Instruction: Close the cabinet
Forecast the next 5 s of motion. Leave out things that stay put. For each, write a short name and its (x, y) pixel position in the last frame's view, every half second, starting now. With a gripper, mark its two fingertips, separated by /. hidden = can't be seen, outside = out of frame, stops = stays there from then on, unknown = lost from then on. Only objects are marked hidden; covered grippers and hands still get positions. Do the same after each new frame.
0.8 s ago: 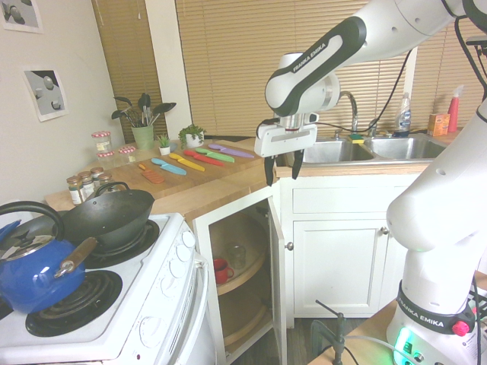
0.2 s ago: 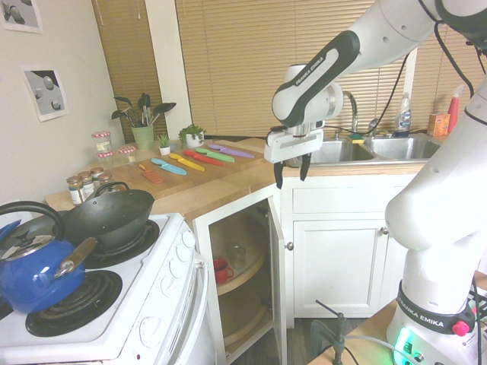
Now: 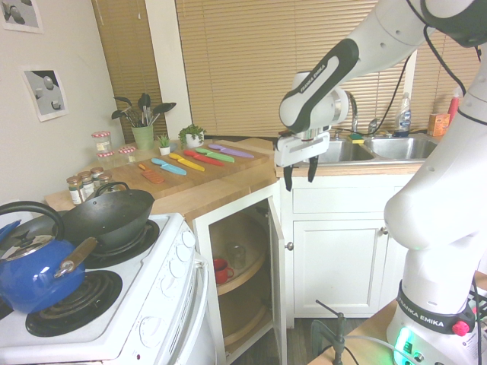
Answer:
white cabinet door with knob: (278, 280) (278, 280) (278, 280) (278, 280) (278, 280) (278, 280) (278, 280) (274, 282) (266, 282) (254, 280) (245, 275)
robot gripper: (289, 190)/(310, 182) (293, 213)/(309, 202) (291, 228)/(305, 215) (288, 230)/(302, 217) (290, 228)/(300, 218) (292, 226)/(298, 221) (291, 226)/(294, 223) (282, 230)/(284, 228) (269, 234)/(272, 232) (249, 236)/(252, 234) (230, 230)/(233, 229)

